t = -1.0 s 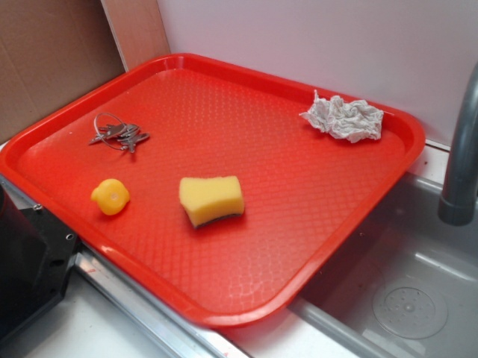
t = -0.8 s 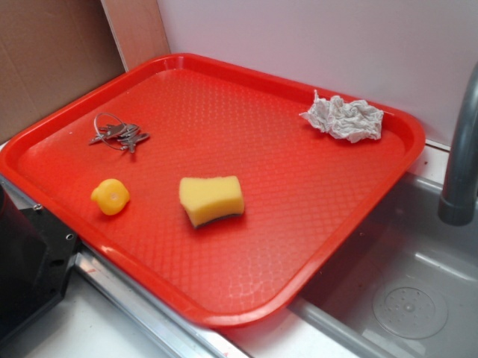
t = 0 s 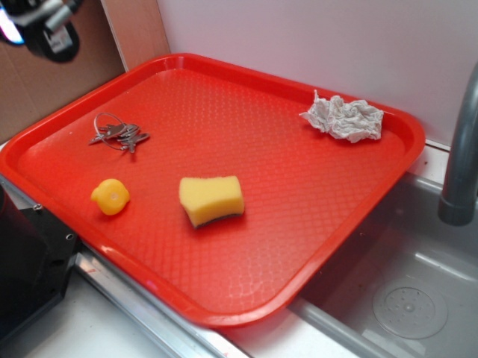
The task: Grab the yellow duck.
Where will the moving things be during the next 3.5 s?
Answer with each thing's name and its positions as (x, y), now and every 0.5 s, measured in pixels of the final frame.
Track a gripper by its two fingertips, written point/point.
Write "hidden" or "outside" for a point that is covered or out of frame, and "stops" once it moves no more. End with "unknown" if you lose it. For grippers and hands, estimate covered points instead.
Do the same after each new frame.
yellow rubber duck: (111, 197) (111, 197) (111, 197) hidden hidden hidden hidden (119, 21)
robot's right gripper: (27, 41)/(65, 52) (60, 103)/(96, 122) (71, 159)/(106, 187) (82, 188)/(112, 218) (107, 194)/(129, 217) (104, 196)/(122, 213) (112, 108)/(141, 118) (111, 18)/(143, 21)

